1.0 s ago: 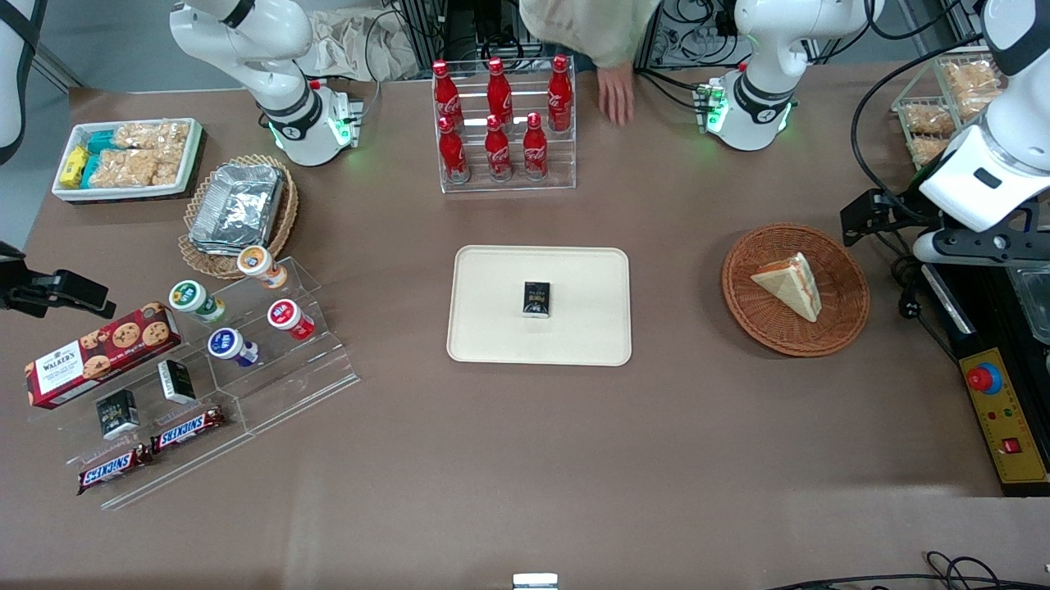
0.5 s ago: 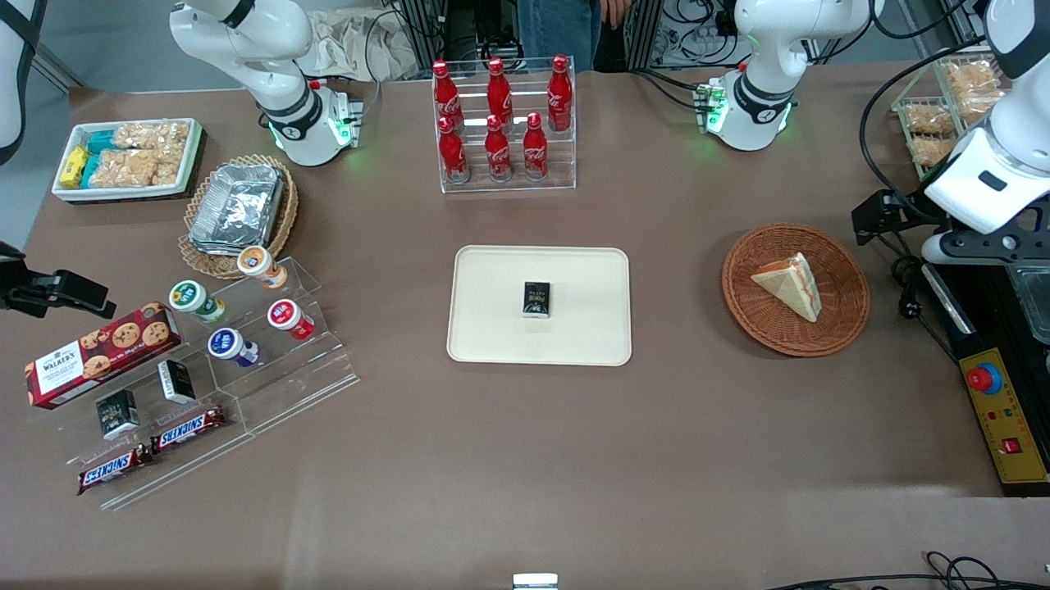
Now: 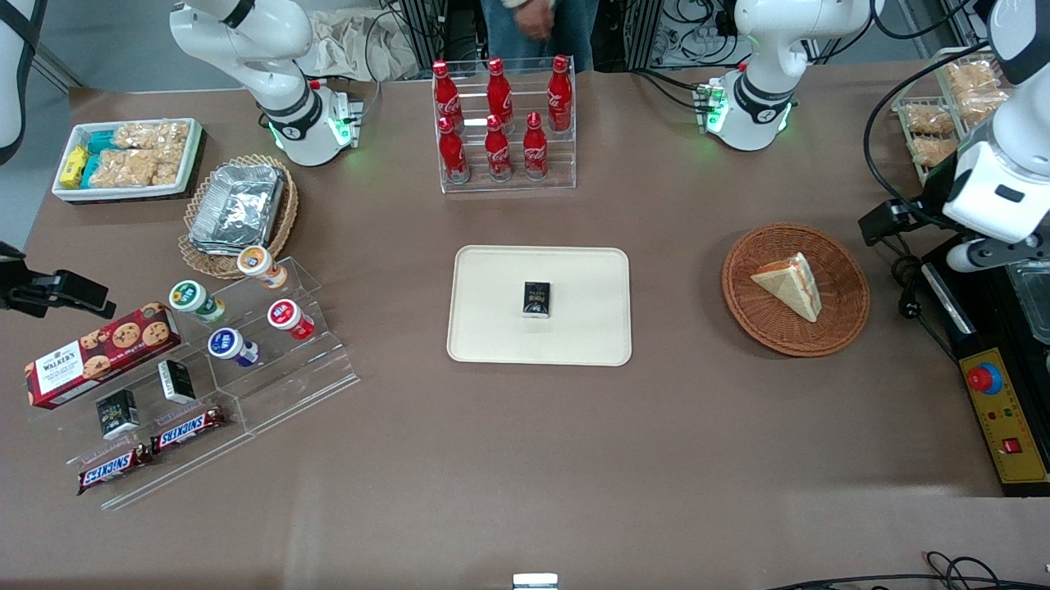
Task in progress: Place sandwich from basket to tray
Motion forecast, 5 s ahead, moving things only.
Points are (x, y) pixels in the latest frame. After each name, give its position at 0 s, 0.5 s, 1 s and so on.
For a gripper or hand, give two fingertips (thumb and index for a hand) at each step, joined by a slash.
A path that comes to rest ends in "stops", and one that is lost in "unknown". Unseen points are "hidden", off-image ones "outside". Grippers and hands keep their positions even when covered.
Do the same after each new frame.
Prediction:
triangular sandwich: (791, 285) (791, 285) (791, 285) (791, 285) (791, 285) (791, 285) (791, 285) (792, 286) (802, 290) (770, 269) (663, 275)
human hand: (550, 23)/(543, 39) (438, 34)/(431, 47) (493, 29)/(486, 41) (532, 24)/(525, 36) (501, 20)/(495, 33) (510, 27)/(503, 40) (521, 29)/(514, 42) (522, 29)/(516, 41) (495, 26)/(489, 39) (471, 31)/(465, 44) (504, 34)/(497, 47)
gripper: (866, 241)/(932, 226) (905, 218)/(958, 189) (895, 211)/(937, 177) (866, 223)/(904, 191) (818, 253)/(851, 220) (792, 272)/(821, 241) (779, 282)/(806, 252) (775, 286)/(797, 261) (792, 277)/(802, 267) (764, 244)/(774, 240) (647, 231)/(657, 230)

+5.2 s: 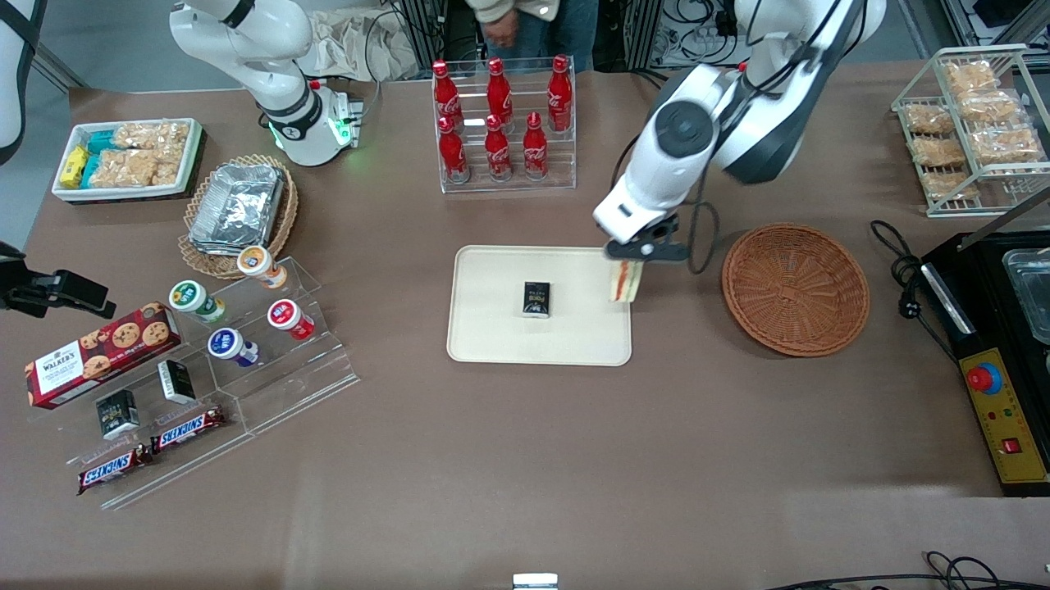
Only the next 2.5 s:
triangular sandwich: (625, 277) (619, 286) (613, 295) stops
human hand: (515, 34)/(509, 48) (533, 26)/(526, 37) (550, 17)/(543, 27) (568, 8)/(560, 16) (575, 9)/(566, 17) (581, 10)/(573, 18)
gripper: (623, 239)/(634, 240) (602, 267)/(611, 268) (604, 276)/(613, 276) (595, 278)/(622, 280) (605, 283)/(655, 283) (673, 298)/(732, 297)

